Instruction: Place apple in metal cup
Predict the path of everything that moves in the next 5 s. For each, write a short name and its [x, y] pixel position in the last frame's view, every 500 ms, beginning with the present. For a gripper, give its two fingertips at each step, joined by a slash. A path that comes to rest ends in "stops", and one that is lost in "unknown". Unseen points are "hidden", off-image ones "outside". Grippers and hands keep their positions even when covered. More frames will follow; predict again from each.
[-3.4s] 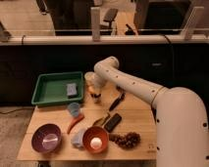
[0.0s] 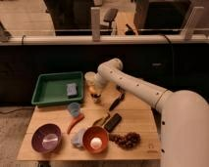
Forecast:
robot's right gripper: [97, 93]/[87, 82] [98, 94]/[86, 80] [100, 94]/[87, 80] [102, 93]/[89, 79] stops

